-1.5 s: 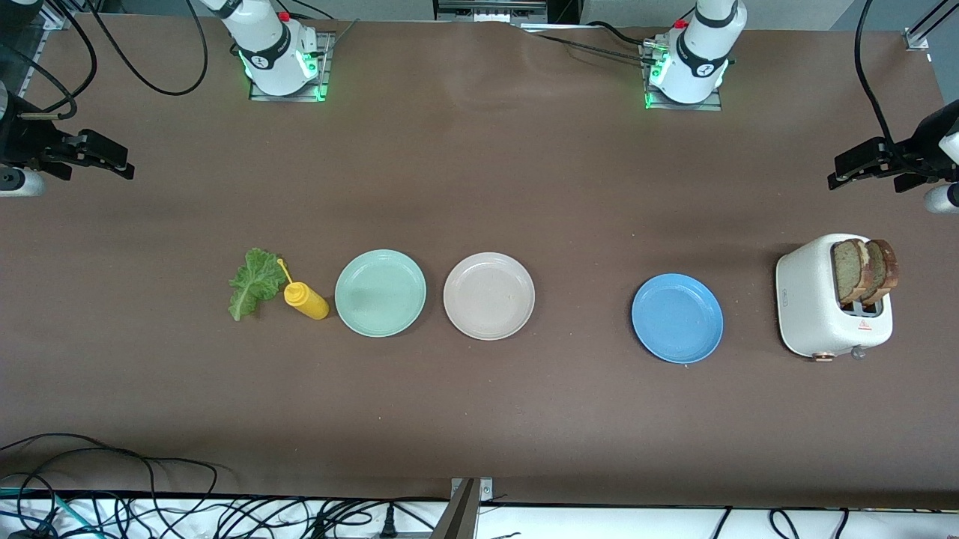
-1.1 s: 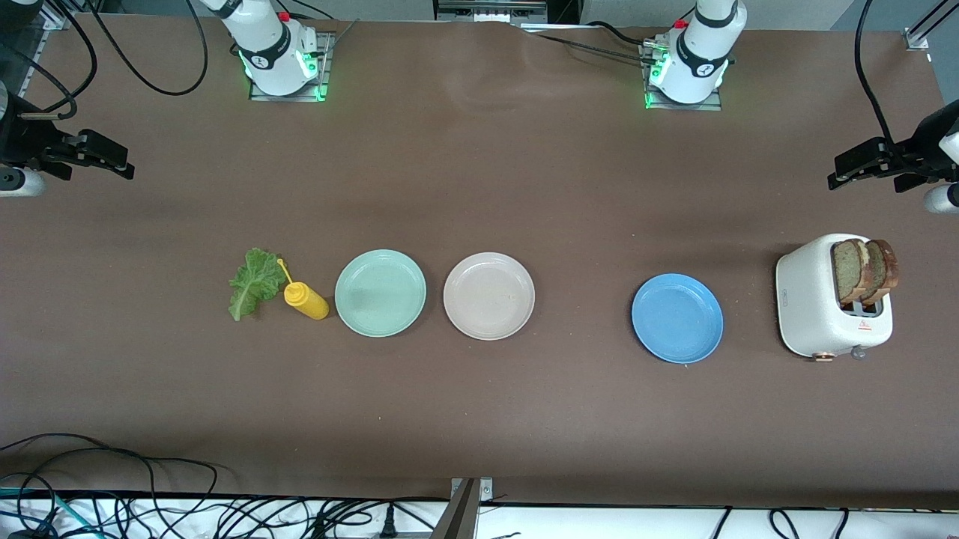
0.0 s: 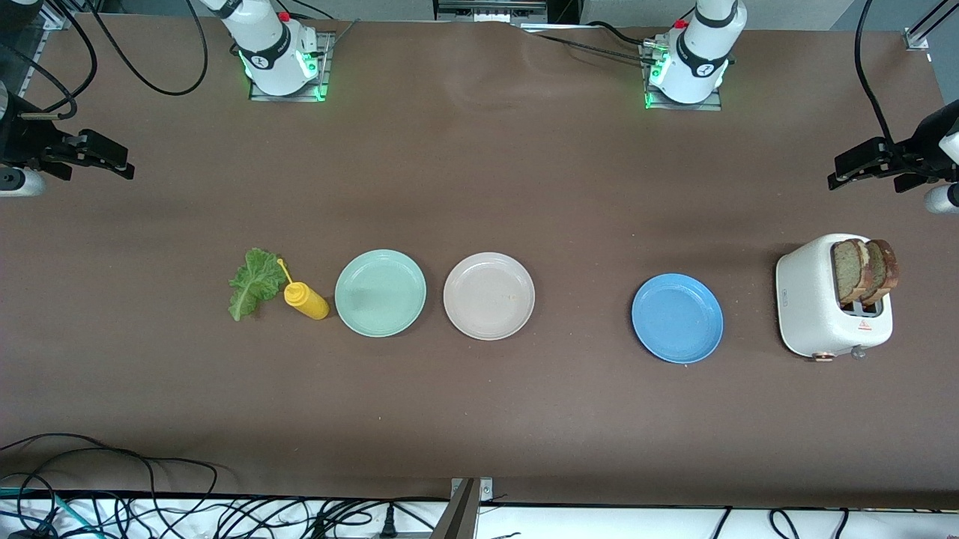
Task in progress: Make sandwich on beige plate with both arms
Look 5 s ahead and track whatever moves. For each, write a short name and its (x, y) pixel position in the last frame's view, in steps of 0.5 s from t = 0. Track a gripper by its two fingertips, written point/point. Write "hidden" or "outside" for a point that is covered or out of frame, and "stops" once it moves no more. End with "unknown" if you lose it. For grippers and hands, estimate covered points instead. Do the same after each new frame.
robot's left gripper: (832, 183)/(893, 185) (832, 183)/(893, 185) (832, 183)/(894, 185) (852, 185)/(914, 186) (874, 221)/(933, 221) (876, 262)/(934, 262) (851, 274)/(905, 275) (848, 276)/(900, 278) (840, 276)/(890, 279) (834, 278)/(883, 280) (824, 278)/(871, 280)

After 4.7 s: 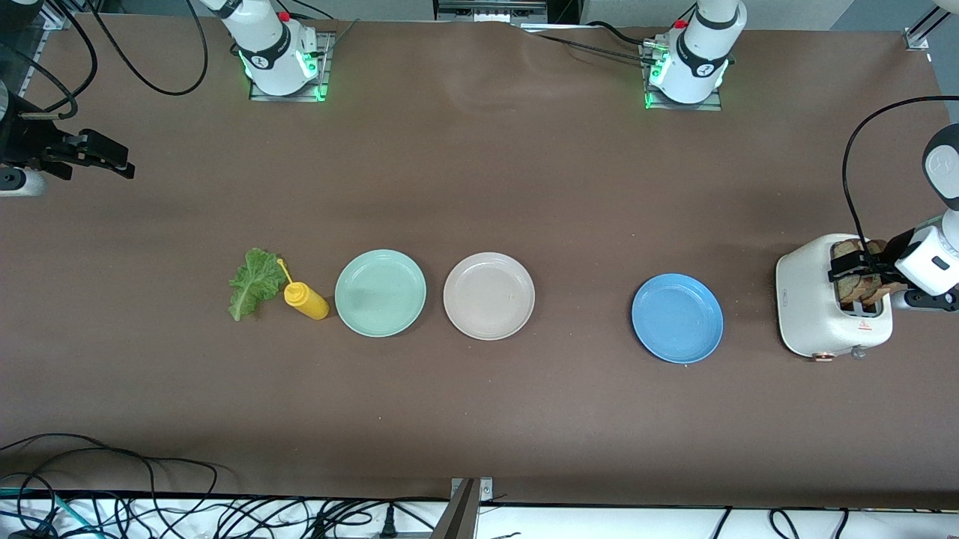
slice of bread: (848, 271) (848, 271) (850, 272) (851, 272) (853, 273) (857, 273) (852, 275) (804, 280) (725, 281) (645, 288) (579, 289)
robot's left gripper: (832, 277)/(881, 279) (822, 278)/(868, 280) (839, 274)/(864, 277) (854, 273)/(861, 274) (852, 273)/(858, 274) (871, 269)/(876, 269) (867, 270)/(873, 270) (825, 277)/(829, 277) (737, 277)/(740, 276) (657, 293)/(660, 293) (582, 290)/(585, 289)

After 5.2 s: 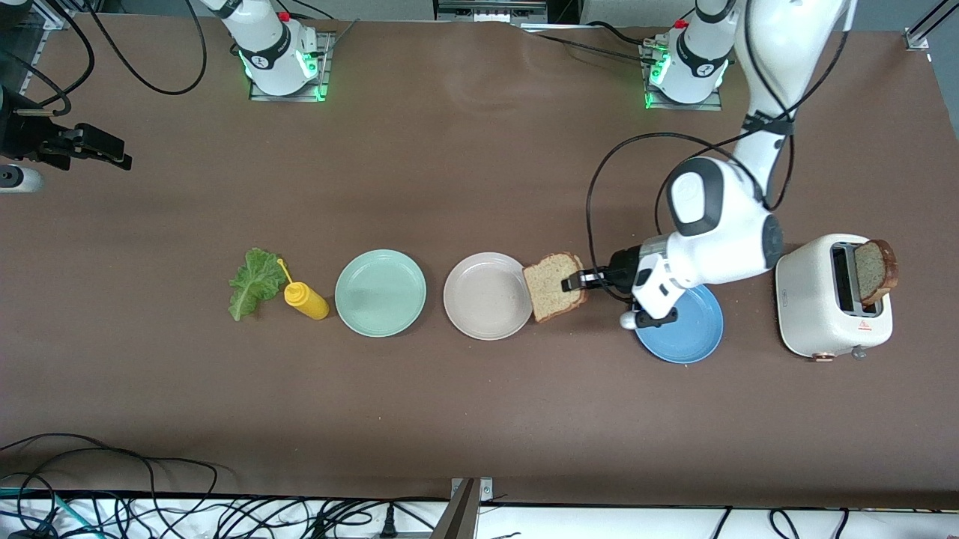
slice of bread: (554, 286) (507, 286) (491, 295) (477, 303) (477, 304) (480, 304) (486, 303) stops
robot's left gripper: (561, 285)/(565, 285) (515, 285)/(518, 285) (491, 295)/(494, 294) (485, 301)/(488, 300) (485, 301)/(488, 300) (481, 303)/(497, 299) (487, 308)/(514, 302) (501, 317)/(529, 312) (528, 326)/(557, 323) (589, 323)/(621, 322) (653, 312)/(689, 313)

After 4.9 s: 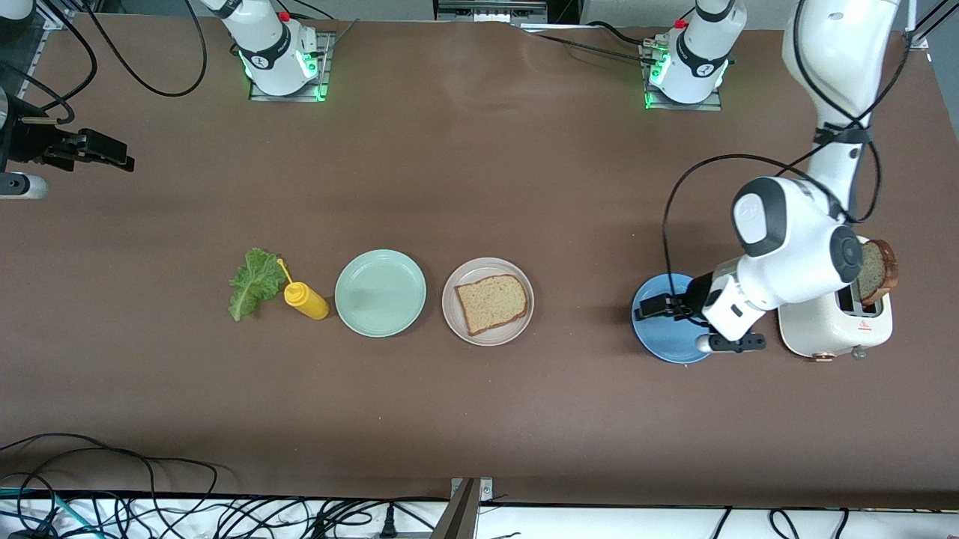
green lettuce leaf: (256, 280) (256, 280) (256, 280) (256, 280) (258, 279) (260, 279) (259, 279) (234, 276) (241, 262) (251, 249) (261, 235)
robot's left gripper: (638, 315)/(673, 315) (687, 297)/(727, 299) (729, 278)/(774, 281) (761, 247)/(812, 251) (778, 223)/(831, 227) (792, 204)/(848, 204) (808, 181)/(867, 181) (813, 166)/(874, 167) (813, 167)/(876, 168) (824, 178)/(886, 178) (824, 179)/(886, 179)
robot's right gripper: (74, 166)/(130, 166) (98, 218)/(149, 219) (133, 269)/(179, 272) (194, 280)/(232, 292) (225, 297)/(251, 306) (240, 302)/(243, 303) (239, 301)/(241, 302) (213, 303)/(215, 303) (199, 285)/(201, 285) (201, 274)/(204, 274) (201, 253)/(204, 253)

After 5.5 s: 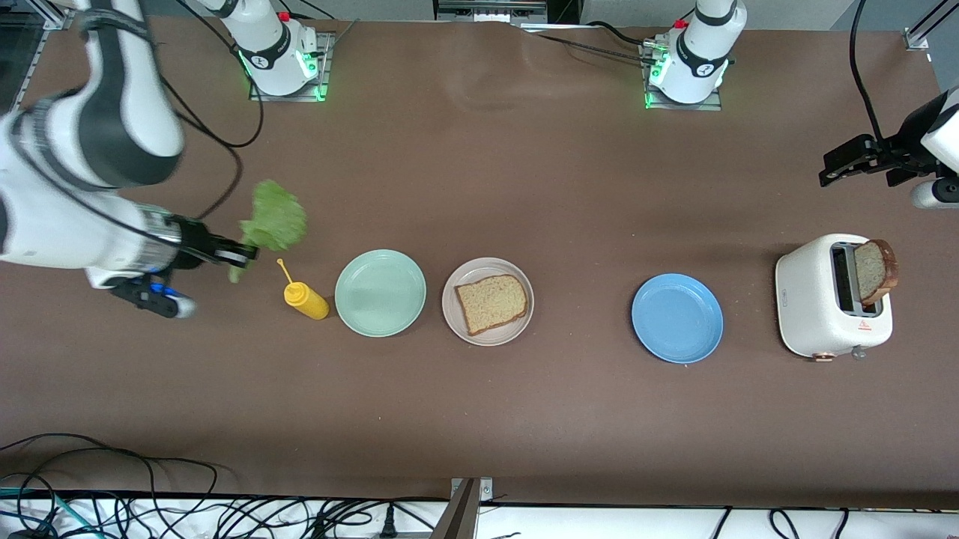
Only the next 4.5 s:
green lettuce leaf: (271, 220) (404, 267) (451, 277) (465, 307) (491, 289) stops
robot's right gripper: (248, 251)/(250, 252) (374, 281)/(376, 283) (418, 276)/(419, 278) (435, 306)/(435, 308) (463, 284)/(468, 298) (455, 279)/(468, 314) (423, 270)/(444, 305) (327, 257)/(362, 289) (219, 237)/(267, 256) (163, 219)/(208, 220)

